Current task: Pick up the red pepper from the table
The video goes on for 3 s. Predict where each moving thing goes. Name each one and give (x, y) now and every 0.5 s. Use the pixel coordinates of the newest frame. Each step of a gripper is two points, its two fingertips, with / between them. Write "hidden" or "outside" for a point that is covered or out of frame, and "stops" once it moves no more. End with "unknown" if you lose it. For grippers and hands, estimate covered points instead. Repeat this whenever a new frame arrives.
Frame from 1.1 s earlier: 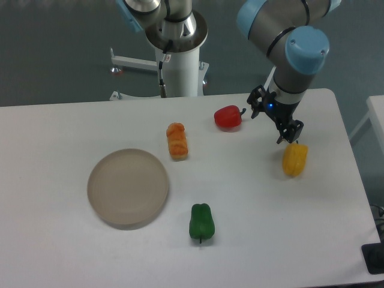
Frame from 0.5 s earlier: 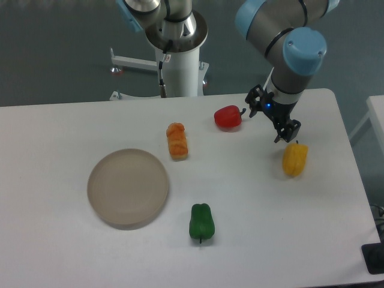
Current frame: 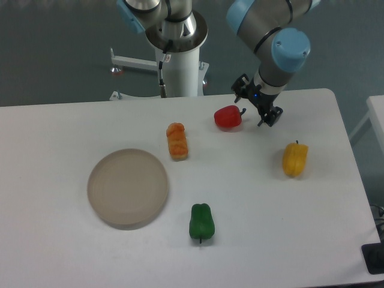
red pepper: (228, 117) (228, 117) (228, 117) (228, 118) (238, 122) (250, 132) (257, 141)
gripper: (260, 121)/(239, 100) (252, 120)/(231, 101) (241, 125)/(223, 103) (236, 128)/(222, 109) (245, 126)/(239, 120) (259, 136)/(252, 130) (266, 149)/(258, 142)

